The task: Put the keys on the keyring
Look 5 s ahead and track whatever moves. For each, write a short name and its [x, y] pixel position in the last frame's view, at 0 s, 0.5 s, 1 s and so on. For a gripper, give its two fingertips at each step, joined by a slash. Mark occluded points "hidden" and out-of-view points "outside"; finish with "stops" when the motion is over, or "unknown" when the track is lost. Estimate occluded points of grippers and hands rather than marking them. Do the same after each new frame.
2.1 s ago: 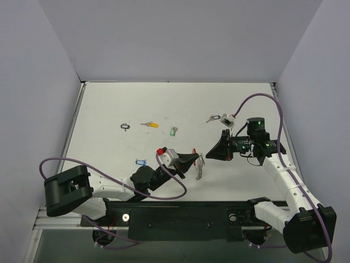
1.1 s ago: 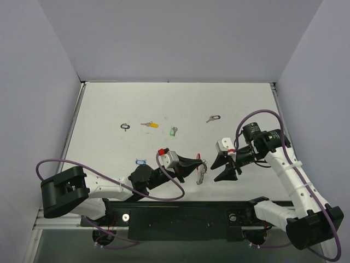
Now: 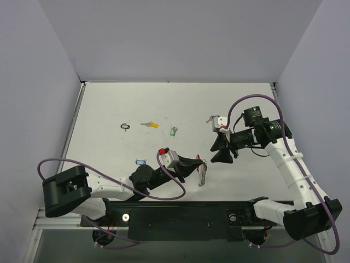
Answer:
metal keyring holder with red handle: [201, 171] [202, 170] [201, 170] [203, 172] [204, 172] [209, 169] [213, 173] [212, 174] [212, 173] [213, 175] [213, 176]
robot's left gripper: [202, 161]/[202, 161] [202, 161]/[202, 161] [203, 161]/[203, 161] [203, 161]/[203, 161] [202, 159]/[204, 163] [190, 155]/[196, 166] [202, 158]/[206, 167] [210, 161]/[212, 166] [213, 162]/[214, 166] [215, 164]/[215, 166] [215, 164]/[216, 166]
robot's right gripper: [211, 160]/[210, 151] [206, 161]/[206, 153] [205, 163]/[205, 158] [205, 164]/[204, 162] [206, 165]/[206, 163] [214, 161]/[214, 159] [217, 166]/[217, 164] stops

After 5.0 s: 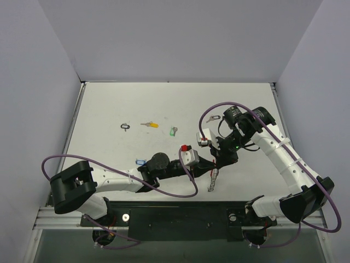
metal keyring holder with red handle: [213, 176] [212, 174] [204, 170] [204, 169] [207, 170] [206, 169] [205, 171] stops
robot's left gripper: [215, 164]/[216, 166] [215, 165]/[215, 165] [207, 161]/[207, 161] [207, 158]/[207, 158] [207, 158]/[207, 158] [207, 158]/[207, 158] [206, 159]/[206, 159] [202, 159]/[202, 159] [202, 160]/[202, 160] [206, 162]/[206, 162] [206, 161]/[206, 161]
robot's right gripper: [217, 168]/[216, 166] [217, 168]/[217, 166] [219, 167]/[218, 158] [215, 167]/[214, 159] [213, 162]/[212, 157] [212, 161]/[211, 157] [211, 160]/[211, 159] [207, 164]/[207, 163] [214, 166]/[213, 156] [212, 170]/[208, 159] [210, 170]/[208, 164]

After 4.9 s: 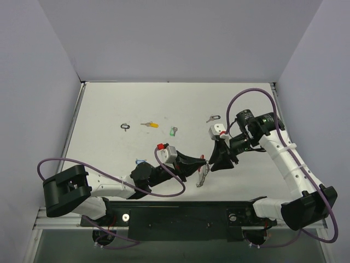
metal keyring holder with red handle: [203, 172] [204, 173] [205, 172] [205, 171] [210, 176] [212, 177] [210, 176] [209, 175] [205, 176] [204, 176] [206, 174]
robot's left gripper: [206, 161]/[206, 161] [206, 161]/[206, 161] [206, 161]/[206, 161] [196, 157]/[202, 167] [197, 162]/[201, 173] [208, 166]/[210, 173] [212, 164]/[213, 168] [214, 166]/[214, 166] [205, 165]/[205, 165] stops
robot's right gripper: [211, 170]/[208, 164] [209, 169]/[208, 164] [207, 166]/[207, 164] [210, 166]/[210, 165] [216, 169]/[216, 168] [216, 170]/[216, 168] [216, 170]/[216, 168] [216, 170]/[216, 168] [219, 167]/[217, 158] [214, 168]/[211, 159] [211, 165]/[209, 160]

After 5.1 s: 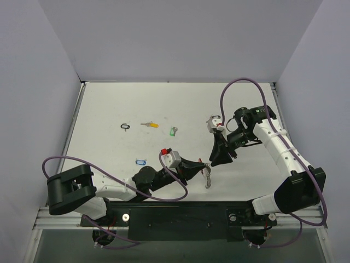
metal keyring holder with red handle: [207, 174] [204, 172] [202, 171] [200, 171] [207, 175] [204, 173] [203, 175] [208, 179] stops
robot's left gripper: [205, 165]/[205, 165] [205, 164]/[205, 164] [201, 163]/[201, 163] [201, 161]/[201, 161] [206, 165]/[206, 165] [206, 164]/[206, 164] [203, 161]/[205, 166] [204, 162]/[208, 171] [209, 164]/[212, 170] stops
robot's right gripper: [211, 165]/[209, 161] [209, 165]/[208, 164] [206, 167]/[206, 166] [210, 167]/[208, 161] [210, 168]/[206, 160] [207, 167]/[206, 165] [209, 168]/[208, 167] [214, 172]/[213, 170] stops

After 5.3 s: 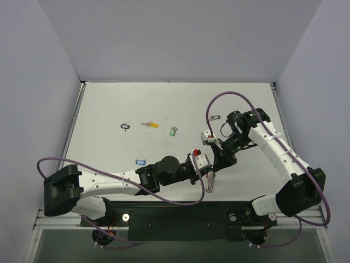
metal keyring holder with red handle: [209, 180] [209, 178] [207, 176] [203, 175] [198, 174] [197, 172] [197, 170] stops
robot's left gripper: [212, 166]/[213, 168] [212, 166]/[212, 167] [209, 168]/[209, 168] [202, 164]/[202, 164] [200, 163]/[200, 163] [198, 158]/[198, 158] stops
robot's right gripper: [214, 171]/[213, 169] [214, 171]/[213, 169] [214, 171]/[211, 165] [213, 170]/[210, 161] [215, 172]/[212, 161] stops

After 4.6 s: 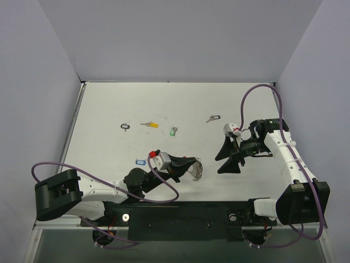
robot's right gripper: [218, 171]/[215, 160] [215, 172]/[211, 159] [209, 166]/[205, 155] [210, 168]/[208, 160] [205, 168]/[204, 161] [204, 167]/[203, 163] [205, 167]/[203, 163] [204, 166]/[203, 162] [204, 164]/[203, 161] stops

